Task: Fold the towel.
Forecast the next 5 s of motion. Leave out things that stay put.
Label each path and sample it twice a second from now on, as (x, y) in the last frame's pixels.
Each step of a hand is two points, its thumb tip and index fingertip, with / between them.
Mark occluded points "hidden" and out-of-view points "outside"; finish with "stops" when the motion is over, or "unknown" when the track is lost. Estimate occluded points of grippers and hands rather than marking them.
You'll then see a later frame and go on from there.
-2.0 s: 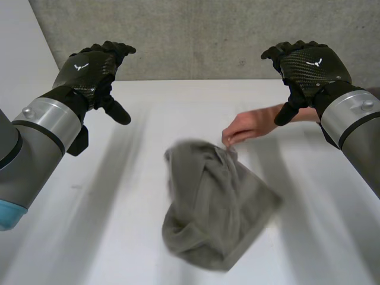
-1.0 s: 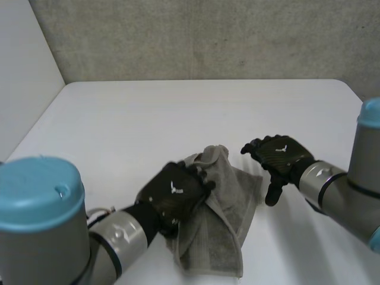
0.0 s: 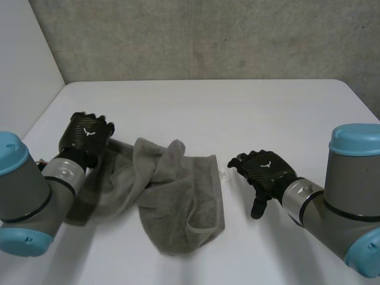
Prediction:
grey towel: (157, 193) (157, 195) (160, 195) (175, 146) (188, 159) (187, 171) (178, 165) (197, 160) (208, 154) (212, 154) (199, 132)
left robot hand: (102, 150)/(112, 129) (129, 189)/(153, 138) (137, 181)/(145, 163) (135, 123)/(143, 100) (141, 171)/(157, 137) (144, 163)/(168, 121) (151, 111)/(167, 84) (158, 144)/(173, 107) (188, 150)/(198, 121) (202, 155)/(210, 137) (156, 87)/(166, 72)
right robot hand: (256, 216)/(229, 165) (214, 239)/(182, 190) (205, 221)/(188, 195) (238, 135)/(226, 116) (276, 179)/(259, 160) (281, 170)/(265, 150) (274, 109)/(262, 88) (276, 109)/(265, 87) (296, 100)/(284, 76) (307, 104)/(295, 80) (321, 102)/(309, 82)

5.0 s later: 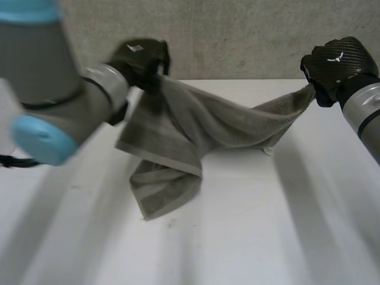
grey towel: (199, 132) (193, 148) (193, 78) (195, 165) (195, 162) (195, 163) (194, 168) (194, 168) (200, 158) (205, 146) (205, 124)
left robot hand: (156, 87)/(166, 72) (112, 126)/(123, 116) (100, 35)/(111, 32) (127, 208)/(137, 191) (121, 209)/(133, 184) (110, 208)/(121, 186) (119, 223)/(135, 189) (128, 216)/(140, 191) (106, 190)/(117, 170) (89, 164)/(100, 148) (94, 140)/(104, 125)
right robot hand: (321, 102)/(309, 82) (316, 120)/(297, 108) (322, 31)/(307, 28) (312, 186)/(299, 169) (324, 180)/(311, 163) (325, 180)/(313, 164) (324, 183)/(311, 167) (323, 185)/(311, 169) (335, 166)/(321, 149) (343, 147)/(328, 130) (334, 132)/(320, 116)

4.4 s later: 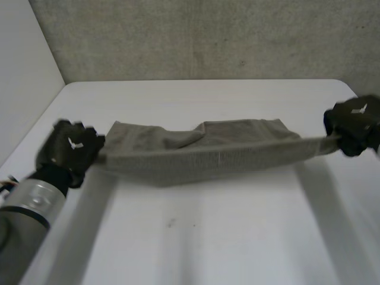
grey towel: (205, 150) (205, 128) (205, 107) (206, 98) (210, 142) (205, 181) (205, 173) (206, 173) (207, 173) (207, 174) (205, 151)
left robot hand: (88, 169)/(99, 153) (93, 145)/(103, 129) (98, 120)/(107, 106) (99, 111)/(108, 96) (84, 160)/(97, 142) (88, 187)/(104, 171) (119, 150)/(129, 139) (122, 164)/(133, 152) (119, 167)/(132, 156) (117, 167)/(129, 156) (89, 126)/(104, 111)
right robot hand: (344, 150)/(330, 132) (335, 135)/(322, 118) (327, 120)/(314, 104) (325, 112)/(313, 98) (354, 136)/(338, 121) (357, 173)/(335, 157) (328, 147)/(312, 125) (320, 155)/(307, 126) (309, 164)/(299, 144) (309, 162)/(300, 151) (341, 122)/(336, 110)

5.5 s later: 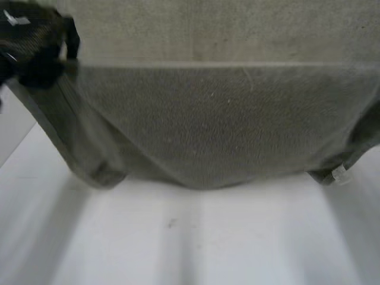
grey towel: (203, 122) (211, 52) (206, 93) (208, 162) (214, 168) (213, 162) (213, 162) (213, 162) (215, 163) (219, 166) (219, 170)
left robot hand: (55, 75)/(72, 55) (64, 22)/(82, 16) (96, 102)/(109, 93) (97, 188)/(110, 173) (104, 164)/(117, 152) (119, 141)/(140, 112) (115, 142)/(138, 93) (119, 159)/(138, 101) (121, 165)/(138, 106) (121, 168)/(138, 109) (121, 169)/(138, 110)
right robot hand: (379, 74)/(379, 56) (379, 21)/(374, 16) (338, 94)/(326, 86) (344, 173)/(327, 159) (336, 152)/(321, 138) (308, 136)/(293, 102) (321, 152)/(303, 107) (326, 176)/(312, 147) (287, 166)/(272, 144) (237, 148)/(221, 129) (188, 175)/(167, 147)

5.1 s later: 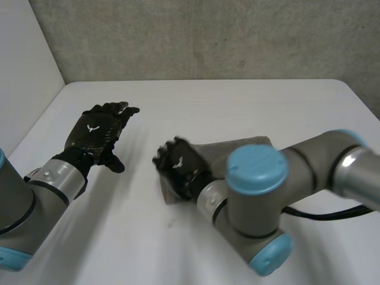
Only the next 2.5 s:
grey towel: (218, 171) (218, 171) (222, 170) (197, 172) (199, 172) (194, 173)
left robot hand: (121, 169)/(138, 110) (127, 172)/(147, 111) (135, 165)/(150, 102) (123, 146)/(136, 79) (185, 185)/(202, 132) (164, 206)/(174, 156)
right robot hand: (178, 194)/(155, 161) (278, 203)/(260, 160) (291, 172)/(279, 152) (178, 201)/(154, 170) (245, 179)/(233, 128) (224, 195)/(208, 150)

